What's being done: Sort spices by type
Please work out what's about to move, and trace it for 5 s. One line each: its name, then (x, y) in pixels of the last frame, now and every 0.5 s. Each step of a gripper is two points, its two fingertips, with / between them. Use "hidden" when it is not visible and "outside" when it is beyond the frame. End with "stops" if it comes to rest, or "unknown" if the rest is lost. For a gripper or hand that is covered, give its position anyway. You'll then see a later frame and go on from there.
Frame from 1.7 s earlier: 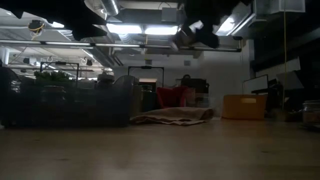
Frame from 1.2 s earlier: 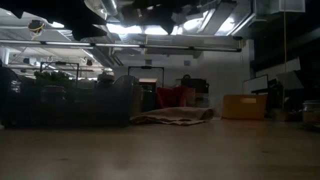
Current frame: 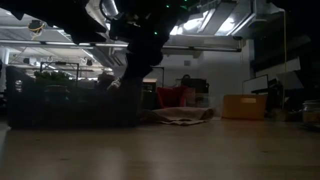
small spice jar with white lid: (118, 90) (124, 93) (130, 95) stops
translucent blue plastic bin: (74, 102) (80, 102) (85, 102) stops
brown spice packet: (311, 127) (311, 127) (311, 127) (311, 127) (311, 127) (311, 127) (311, 127) (311, 127) (311, 127) (290, 119) (255, 106)
robot's left gripper: (106, 39)/(106, 31) (106, 39)/(106, 32) (106, 40)/(106, 32) (106, 40)/(106, 32) (102, 27)/(98, 15) (100, 39)/(94, 28) (98, 44)/(91, 35) (97, 45)/(91, 36) (98, 44)/(92, 35) (99, 42)/(93, 33) (100, 41)/(94, 31)
robot's right gripper: (119, 87)/(120, 85) (123, 89)/(123, 87) (118, 95)/(118, 91) (116, 89)/(117, 86) (136, 47)/(134, 50) (184, 28)/(187, 40) (262, 61)/(259, 65) outside outside outside outside

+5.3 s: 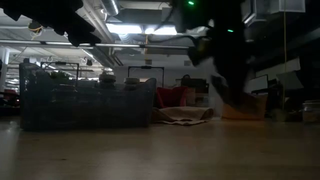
brown spice packet: (234, 98) (213, 95) (193, 92) (193, 96) (193, 99) (192, 102) stops
robot's left gripper: (100, 41)/(94, 31) (100, 40)/(94, 31) (100, 41)/(95, 31) (100, 41)/(95, 31) (100, 41)/(95, 31) (100, 41)/(96, 32) (96, 33)/(92, 23) stops
robot's right gripper: (233, 99)/(233, 99) (197, 76)/(197, 76) (191, 81)/(191, 81) (187, 83)/(189, 82) (188, 83)/(190, 82) (208, 71)/(209, 71) (246, 78)/(249, 78) (266, 78)/(269, 77) (279, 95)/(283, 93) (282, 106)/(286, 104) (287, 117)/(291, 113)

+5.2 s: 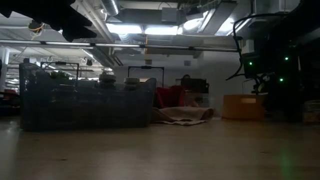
red and orange spice packet: (286, 116) (278, 113) (257, 105) (232, 89) (198, 47) (164, 4) (164, 2) (165, 2) (168, 5) (176, 18) (195, 47)
robot's left gripper: (96, 35)/(91, 25) (96, 35)/(91, 25) (96, 34)/(92, 24) (100, 27)/(96, 16) (118, 17)/(117, 6) (136, 15)/(134, 3) (158, 5)/outside outside outside (169, 5)/(169, 5) (198, 39)/(198, 39)
robot's right gripper: (290, 116)/(291, 115) (280, 113)/(280, 113) (279, 114)/(279, 114) (233, 82)/(233, 82) (185, 38)/(185, 38) outside outside outside (172, 2)/(172, 4) (186, 10)/(187, 17) (212, 20)/(214, 24)

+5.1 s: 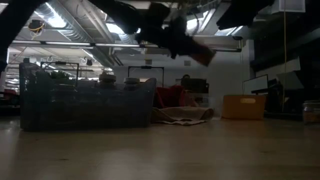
red and orange spice packet: (199, 53) (201, 89) (203, 95) (205, 98) stops
robot's left gripper: (201, 49)/(201, 49) (203, 83)/(204, 83) (199, 88)/(200, 88) (199, 79)/(202, 78) (192, 48)/(193, 45) (173, 43)/(173, 39) (171, 43)/(170, 39) stops
robot's right gripper: (215, 21)/(218, 25) (228, 36)/(230, 41) (228, 36)/(230, 41) (231, 31)/(231, 39) (263, 49)/(264, 56) (291, 75)/(291, 76) (310, 89)/(304, 88) (319, 98)/(312, 96) (319, 102)/(313, 100) (301, 95)/(297, 93) (310, 104)/(305, 101)

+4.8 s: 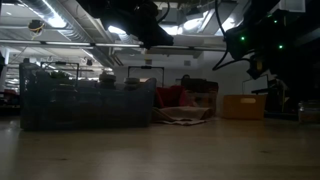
robot's left gripper: (171, 42)/(171, 39) (171, 41)/(171, 37) (164, 28)/(163, 24) (160, 27)/(158, 23) (141, 23)/(140, 19) (134, 28)/(133, 24) (134, 28)/(132, 25) (134, 28)/(132, 25) (133, 30)/(132, 26) (128, 29)/(126, 25) (111, 47)/(110, 45)
robot's right gripper: (306, 98)/(301, 96) outside/(314, 105) outside/(318, 106) outside outside outside outside outside outside outside outside

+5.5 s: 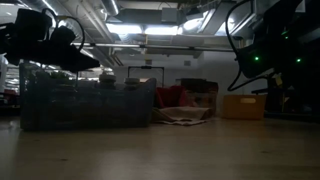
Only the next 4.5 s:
robot's left gripper: (100, 64)/(99, 62) (94, 81)/(93, 79) (89, 89)/(88, 87) stops

